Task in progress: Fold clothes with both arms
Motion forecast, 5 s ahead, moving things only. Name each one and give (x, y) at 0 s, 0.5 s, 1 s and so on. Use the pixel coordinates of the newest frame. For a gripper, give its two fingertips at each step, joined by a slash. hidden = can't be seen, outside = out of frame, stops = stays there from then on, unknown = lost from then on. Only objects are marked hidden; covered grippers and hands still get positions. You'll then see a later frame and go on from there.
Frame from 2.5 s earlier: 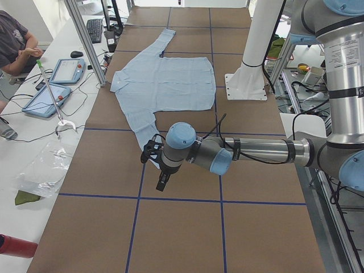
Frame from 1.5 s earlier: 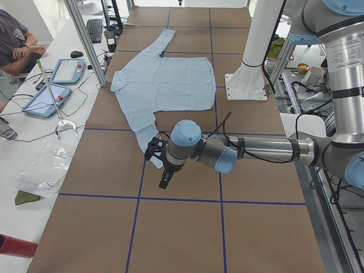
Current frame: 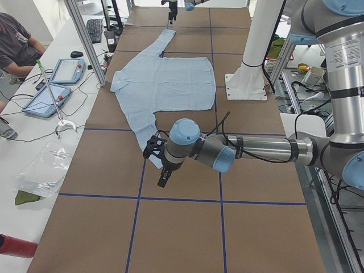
robot's right gripper: (172, 24)/(175, 21) (168, 28)/(170, 24) (167, 29)/(168, 25) (167, 30)/(168, 26) (167, 31)/(167, 28) (167, 31)/(167, 28) (166, 30)/(166, 29) (166, 29)/(166, 29) (163, 30)/(163, 30) (157, 44)/(157, 44) (150, 61)/(150, 61)

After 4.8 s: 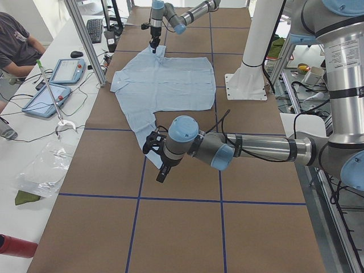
robot's left gripper: (161, 178)/(169, 161) (161, 179)/(170, 161) (162, 180)/(170, 162) (162, 179)/(170, 161) (162, 175)/(171, 158) (155, 180)/(162, 162) (151, 176)/(155, 158) (157, 173)/(159, 157) (156, 169)/(157, 155) (157, 171)/(157, 159) (158, 171)/(158, 159)
robot's right gripper: (154, 53)/(154, 53) (146, 69)/(146, 69) (146, 76)/(146, 76) (146, 79)/(146, 79) (147, 84)/(148, 83) (146, 86)/(154, 84) (150, 79)/(158, 78) (158, 62)/(165, 62) (161, 49)/(167, 49) stops

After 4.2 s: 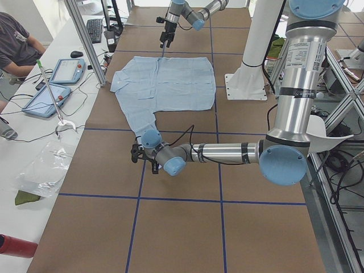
robot's left gripper: (157, 170)/(157, 156) (157, 171)/(158, 159) (158, 171)/(158, 159) (158, 171)/(159, 159) (159, 171)/(160, 160) (160, 170)/(160, 162) (159, 162)/(159, 162) (155, 138)/(155, 138) (153, 95)/(153, 95) (153, 64)/(153, 64) (153, 56)/(153, 56)
robot's right gripper: (162, 48)/(167, 48) (162, 49)/(168, 48) (162, 48)/(168, 48) (162, 49)/(168, 48) (162, 49)/(168, 48) (162, 48)/(168, 48) (162, 48)/(168, 48) (162, 44)/(168, 44) (165, 36)/(169, 34) (167, 33)/(170, 31) (166, 33)/(170, 31)

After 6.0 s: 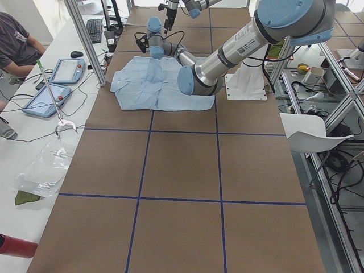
robot's left gripper: (152, 53)/(152, 52) (157, 49)/(150, 38) (163, 52)/(157, 41) (167, 59)/(162, 47) (167, 60)/(162, 48) (167, 60)/(162, 48) (167, 62)/(162, 50) (192, 75)/(187, 65) (214, 94)/(210, 85) (216, 106)/(212, 99) (215, 109)/(211, 102)
robot's right gripper: (166, 34)/(170, 31) (169, 37)/(172, 34) (184, 49)/(188, 47) (200, 56)/(204, 53) (203, 59)/(207, 55) (203, 60)/(207, 57) (205, 59)/(205, 59) stops

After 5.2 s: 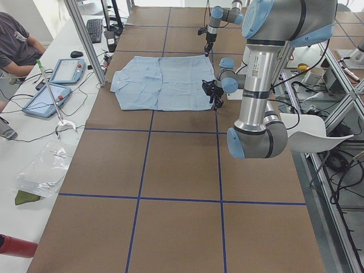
light blue long-sleeved shirt: (164, 84) (164, 84) (164, 84) (167, 83) (170, 81) (167, 82) (163, 82) (160, 82) (157, 82) stops
robot's left gripper: (214, 110)/(211, 103) (213, 110)/(210, 105) (207, 106)/(207, 106) (206, 98)/(206, 98) (218, 94)/(218, 94) (214, 85)/(214, 85) (191, 82)/(191, 82) (177, 82)/(177, 82) (161, 87)/(161, 87) (148, 93)/(148, 93) (140, 95)/(140, 95)
robot's right gripper: (206, 57)/(206, 57) (206, 57)/(206, 57) (206, 57)/(206, 57) (208, 56)/(208, 56) (219, 55)/(219, 55) (215, 47)/(215, 47) (200, 38)/(200, 38) (191, 36)/(191, 36) (176, 45)/(176, 45) (165, 44)/(165, 44) (155, 46)/(156, 46)

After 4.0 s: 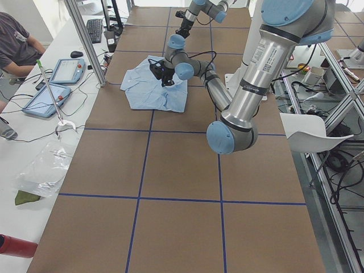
robot's left gripper: (162, 87)/(162, 86) (149, 93)/(149, 93) (140, 95)/(140, 95) (135, 99)/(135, 99) (132, 102)/(132, 102) (132, 103)/(132, 102) (132, 105)/(131, 103) (132, 106)/(131, 104) stops
robot's right gripper: (177, 44)/(177, 44) (166, 44)/(166, 44) (156, 46)/(156, 46) (152, 49)/(152, 49) (150, 52)/(150, 52) (148, 54)/(149, 53) (145, 52)/(153, 50) (161, 53)/(169, 51) (172, 57)/(180, 55) (175, 59)/(182, 57) (177, 60)/(181, 59)

